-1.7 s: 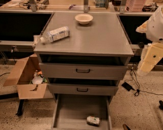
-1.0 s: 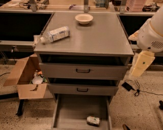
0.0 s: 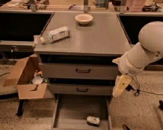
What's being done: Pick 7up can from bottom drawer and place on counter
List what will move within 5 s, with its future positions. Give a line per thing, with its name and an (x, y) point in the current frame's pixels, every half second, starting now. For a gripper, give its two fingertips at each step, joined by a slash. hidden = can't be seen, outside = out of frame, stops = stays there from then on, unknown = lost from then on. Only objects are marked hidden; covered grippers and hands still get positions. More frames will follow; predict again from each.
robot gripper: (115, 96)/(112, 61) (114, 101)/(112, 69) (113, 106)/(111, 77) (111, 112)/(110, 85) (106, 119)/(105, 92) (104, 124)/(102, 99) (102, 127)/(101, 102) (101, 128)/(99, 103) (99, 127)/(97, 103) (97, 126)/(96, 103) (97, 126)/(95, 104)

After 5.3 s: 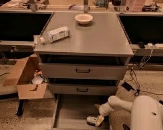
silver and green 7up can: (93, 121) (93, 121) (93, 121) (93, 121) (92, 120) (92, 119) (92, 118) (93, 118) (93, 118) (95, 119) (95, 115)
robot gripper: (97, 126)/(95, 105) (95, 126)/(93, 106) (94, 127)/(92, 107) (94, 127)/(92, 110) (93, 125)/(92, 112) (92, 124)/(92, 113) (93, 123)/(92, 113) (94, 124)/(92, 113) (95, 124)/(93, 112) (97, 125)/(94, 111) (98, 121)/(94, 107)

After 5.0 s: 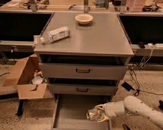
silver and green 7up can: (95, 115) (102, 107) (105, 103) (109, 93) (116, 80) (117, 76) (121, 66) (123, 51) (120, 49) (113, 40) (107, 33)
robot gripper: (98, 121)/(94, 107) (103, 114)/(100, 99) (107, 110)/(104, 95) (111, 101)/(107, 86) (117, 87)/(114, 72) (119, 84)/(116, 68) (123, 74)/(120, 57) (124, 60)/(122, 43) (121, 57)/(120, 41) (114, 48)/(113, 33) (107, 41)/(108, 28)

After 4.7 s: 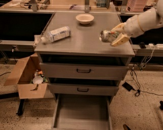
silver and green 7up can: (110, 37) (105, 31) (102, 30) (100, 33) (99, 35) (98, 36) (98, 36) (97, 35) (96, 35) stops
robot gripper: (112, 45)/(111, 31) (105, 39)/(106, 26) (102, 38)/(104, 26) (100, 39)/(103, 28) (98, 41)/(101, 30) (96, 41)/(101, 31) (96, 41)/(101, 31) (97, 42)/(101, 30) (98, 44)/(104, 28) (98, 42)/(105, 25) (102, 33)/(109, 12)

